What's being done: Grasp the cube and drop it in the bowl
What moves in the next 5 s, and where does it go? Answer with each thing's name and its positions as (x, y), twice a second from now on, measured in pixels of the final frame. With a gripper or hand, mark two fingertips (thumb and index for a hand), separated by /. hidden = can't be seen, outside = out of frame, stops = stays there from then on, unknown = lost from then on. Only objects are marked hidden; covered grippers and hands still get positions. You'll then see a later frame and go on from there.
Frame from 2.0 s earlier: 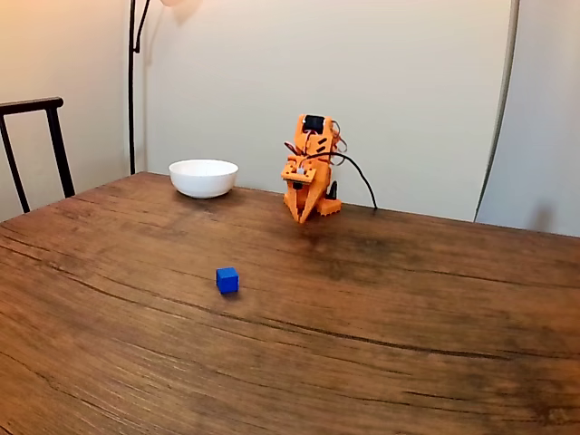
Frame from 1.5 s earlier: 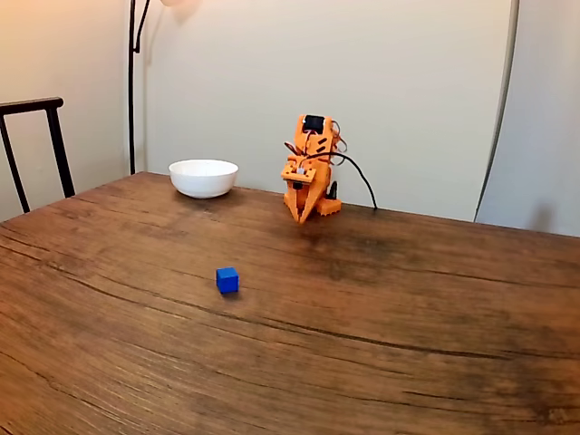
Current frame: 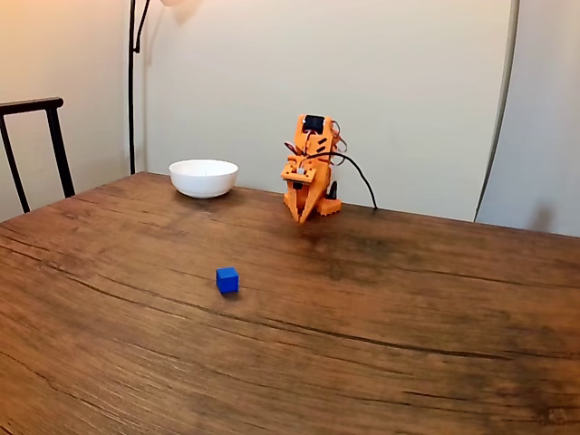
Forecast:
gripper: (298, 216)/(298, 216) (298, 216)/(298, 216) (298, 216)/(298, 216) (298, 216)/(298, 216) (298, 216)/(298, 216) (303, 196)/(303, 196) (312, 164)/(312, 164) (305, 161)/(305, 161) (298, 159)/(298, 159) (269, 183)/(269, 183) (217, 216)/(217, 216)

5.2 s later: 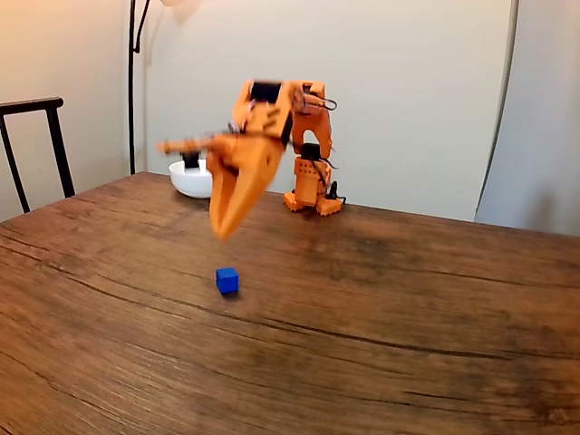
gripper: (217, 215)/(217, 215) (227, 202)/(226, 202) (221, 225)/(180, 211) (228, 241)/(160, 219) (232, 267)/(164, 247) (237, 291)/(171, 280) (232, 298)/(168, 286) (229, 299)/(189, 291) (236, 299)/(198, 293) (237, 299)/(202, 294) (233, 311)/(218, 309)

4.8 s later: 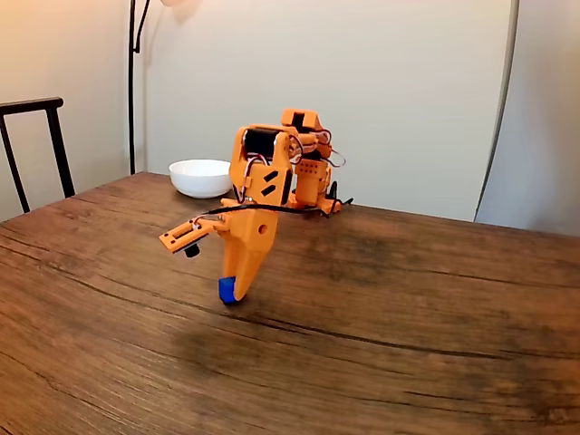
blue cube: (229, 289) (232, 289) (206, 254) (172, 210) (151, 157) (177, 124) (207, 120) (209, 131) hidden hidden hidden
human hand: outside outside outside outside outside outside outside (577, 160)/(569, 164) (572, 171)/(562, 169) outside outside
gripper: (236, 308)/(220, 306) (234, 308)/(218, 306) (234, 262)/(218, 259) (185, 226)/(171, 220) (129, 132)/(124, 131) (168, 113)/(165, 113) (196, 115)/(195, 114) (195, 117)/(201, 118) (186, 144)/(191, 145) (183, 147)/(196, 149) (170, 127)/(170, 127)

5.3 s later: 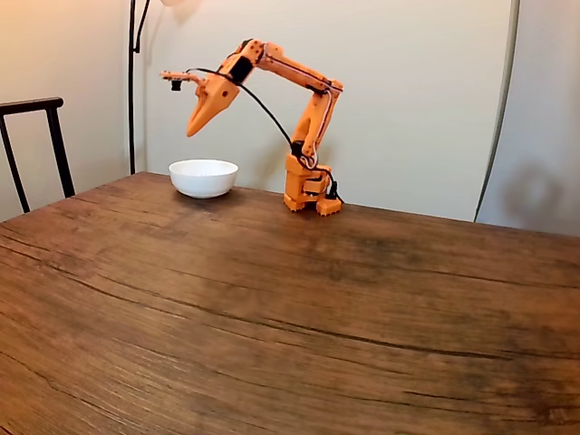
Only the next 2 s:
gripper: (173, 117)/(173, 117) (223, 110)/(223, 110) (279, 124)/(278, 124) (288, 154)/(288, 154) (285, 206)/(285, 206)

